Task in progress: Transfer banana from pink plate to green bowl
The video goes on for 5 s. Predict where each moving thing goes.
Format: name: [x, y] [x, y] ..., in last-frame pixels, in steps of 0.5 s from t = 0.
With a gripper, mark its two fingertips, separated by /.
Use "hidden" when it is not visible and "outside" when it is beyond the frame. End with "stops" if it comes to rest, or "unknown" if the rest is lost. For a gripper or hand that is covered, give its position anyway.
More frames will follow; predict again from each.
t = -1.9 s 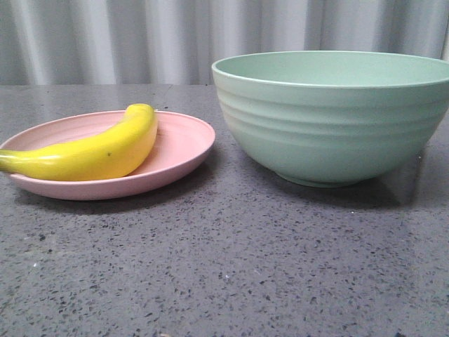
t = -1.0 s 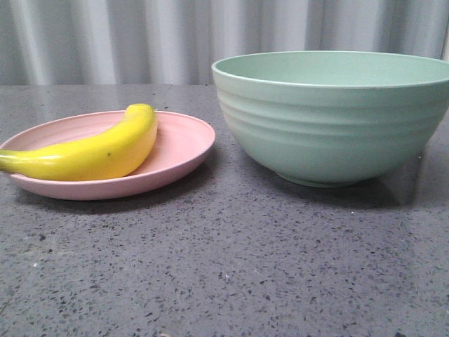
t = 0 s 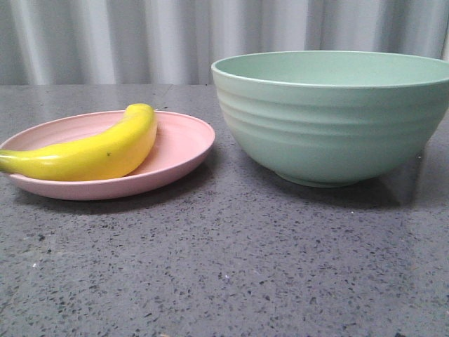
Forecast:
yellow banana: [93, 150] [93, 150] [93, 150] [93, 150] [93, 150] [93, 150] [93, 150] [93, 150] [93, 150] [98, 113] [158, 60]
left black gripper: outside outside outside outside outside outside outside [102, 126]/[48, 110] [118, 164]/[80, 144] [135, 131]/[101, 113] [212, 68]/[176, 53]

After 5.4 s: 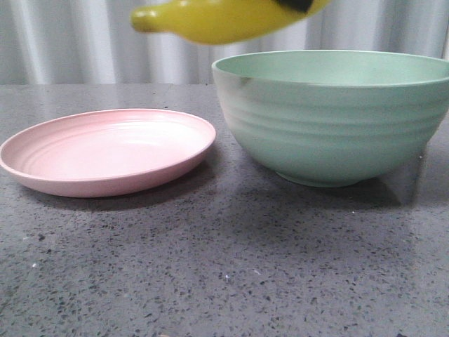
yellow banana: [235, 14] [245, 9] [255, 4] [275, 23] [309, 78] [315, 90] [314, 93] stops

